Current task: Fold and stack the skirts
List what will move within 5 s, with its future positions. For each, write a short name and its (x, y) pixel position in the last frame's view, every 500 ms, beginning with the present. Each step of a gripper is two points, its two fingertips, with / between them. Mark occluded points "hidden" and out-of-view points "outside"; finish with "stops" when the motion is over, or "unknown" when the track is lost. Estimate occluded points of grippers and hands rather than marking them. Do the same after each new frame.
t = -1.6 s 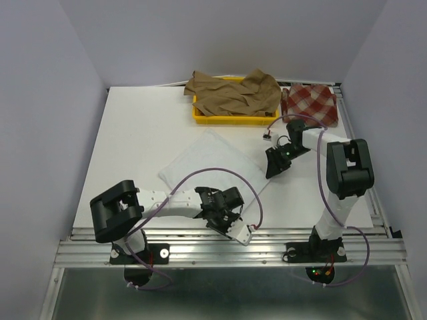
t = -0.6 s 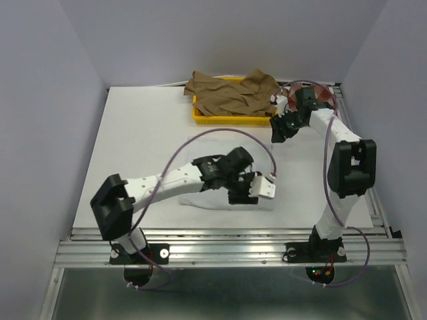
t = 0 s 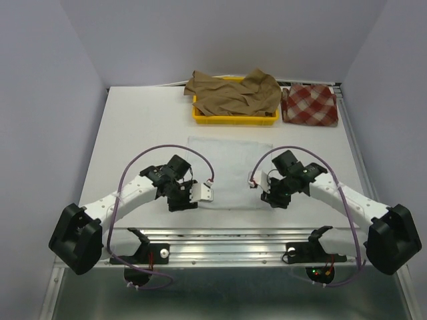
white skirt: (229, 173) (229, 173) (229, 173) (229, 173) (228, 174) (226, 175) (225, 183) (226, 182) (226, 181) (223, 179) (223, 179)
robot's left gripper: (184, 198)/(184, 210) (184, 201)/(183, 209) (185, 202)/(185, 202) (185, 202)/(185, 203) (184, 205)/(184, 205) (183, 201)/(183, 202) (184, 194)/(184, 194) (177, 181)/(177, 181) (180, 168)/(180, 168) (175, 158)/(179, 166) (187, 172)/(189, 175)
robot's right gripper: (271, 206)/(272, 198) (269, 206)/(270, 199) (273, 208)/(274, 199) (269, 216)/(269, 208) (268, 205)/(268, 205) (275, 197)/(275, 197) (277, 187)/(277, 187) (276, 171)/(276, 171) (271, 160)/(271, 158) (268, 145)/(270, 133) (256, 154)/(257, 149)

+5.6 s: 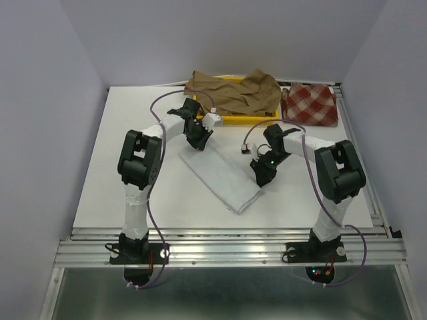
robot's left gripper: (204, 148)/(205, 149) (205, 136)/(208, 142) (201, 173)/(207, 190) (221, 188)/(225, 205) (228, 192)/(231, 213) (224, 189)/(228, 206) (226, 192)/(230, 206) (228, 193)/(232, 207) (229, 187)/(235, 204) (224, 198)/(224, 198) (223, 214)/(223, 214)
robot's right gripper: (257, 188)/(258, 187) (246, 192)/(249, 189) (238, 186)/(245, 187) (238, 192)/(245, 195) (240, 197)/(240, 197) (238, 195)/(238, 195) (238, 192)/(238, 192) (238, 190)/(238, 190) (239, 189)/(239, 189) (240, 190)/(240, 190) (240, 159)/(249, 160)

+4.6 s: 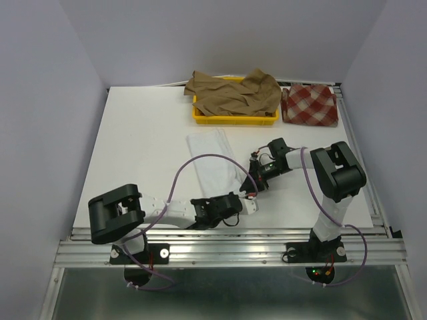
white skirt: (216, 169) (226, 184) (231, 192) (230, 197) (229, 195) (228, 195) (228, 195) (228, 195) (234, 180) (236, 174) (236, 173)
robot's left gripper: (224, 199)/(224, 199) (225, 218)/(225, 218) (225, 230)/(225, 230) (228, 202)/(228, 202) (226, 185)/(226, 185) (230, 170)/(227, 181) (213, 166)/(218, 178) (217, 172)/(222, 175) (208, 155)/(215, 157) (239, 160)/(245, 176) (241, 187)/(243, 198)
robot's right gripper: (240, 190)/(241, 192) (240, 150)/(249, 149) (233, 156)/(237, 154) (230, 177)/(230, 177) (228, 179)/(228, 179) (227, 179)/(228, 178) (237, 146)/(241, 144) (233, 190)/(237, 192) (238, 170)/(242, 172) (254, 154)/(264, 158) (265, 175)/(275, 186)

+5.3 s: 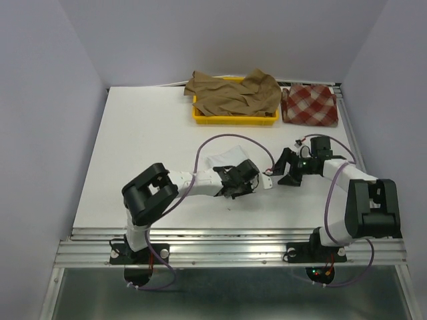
white skirt: (236, 173) (237, 169) (237, 172) (236, 172) (236, 172) (240, 168) (248, 156) (272, 131) (299, 103) (311, 86) (315, 73)
robot's left gripper: (239, 187)/(239, 189) (237, 178)/(238, 179) (236, 184)/(236, 185) (235, 185)/(235, 186) (236, 181)/(236, 182) (237, 181)/(236, 183) (213, 142)/(215, 150) (211, 155)/(213, 168) (212, 158)/(214, 171) (214, 161)/(215, 173) (215, 164)/(216, 174)
robot's right gripper: (267, 174)/(277, 182) (278, 177)/(286, 164) (263, 200)/(263, 180) (248, 191)/(246, 174) (241, 185)/(240, 169) (239, 174)/(239, 172) (250, 153)/(250, 152) (289, 131)/(289, 130) (321, 95)/(321, 95) (318, 75)/(319, 75) (321, 69)/(322, 69)

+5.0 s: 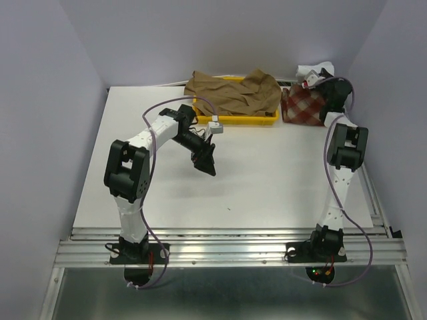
white skirt: (315, 73) (310, 96) (310, 96) (310, 97) (309, 98) (309, 99) (311, 100) (312, 102) (313, 105) (314, 109) (314, 109)
red plaid skirt: (310, 105) (308, 111) (308, 111) (308, 111) (308, 111) (308, 111) (310, 113) stops
robot's left gripper: (215, 164)/(216, 174) (214, 165)/(216, 175) (214, 164)/(216, 174) (213, 162)/(215, 173) (213, 161)/(215, 173) (212, 162)/(214, 174) (212, 162)/(214, 174) (211, 162)/(213, 174) (210, 162)/(212, 174) (197, 144)/(205, 156) (164, 94)/(184, 103)
robot's right gripper: (321, 69)/(322, 69) (312, 105)/(314, 102) (313, 104)/(322, 90) (311, 111)/(316, 99) (288, 114)/(290, 107) (292, 110)/(292, 109) (296, 112)/(296, 112) (303, 106)/(303, 106) (306, 116)/(306, 116) (299, 127)/(307, 110) (295, 65)/(313, 59)

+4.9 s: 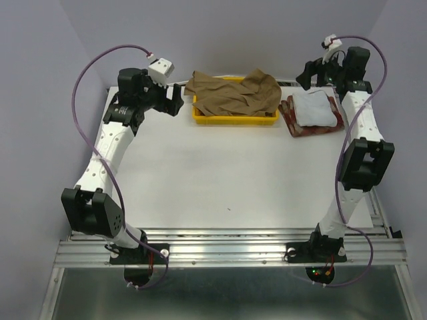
brown skirt: (235, 94) (235, 94) (235, 94) (235, 94) (239, 85) (291, 59) (248, 185) (239, 189) (235, 189) stops
robot's left gripper: (164, 92)/(183, 102) (165, 104)/(184, 112) (164, 104)/(184, 112) (164, 104)/(184, 112) (167, 110)/(186, 117) (166, 107)/(185, 113) (163, 111)/(182, 118) (169, 122)/(185, 132) (180, 139)/(191, 153) (219, 123)/(226, 137) (223, 136)/(228, 147)
robot's right gripper: (297, 77)/(314, 69) (273, 83)/(286, 83) (271, 83)/(284, 83) (272, 88)/(272, 88) (271, 41)/(271, 41) outside (224, 104)/(224, 104) (207, 136)/(213, 127) (263, 152)/(271, 147) (266, 179)/(275, 175) (272, 179)/(282, 176)

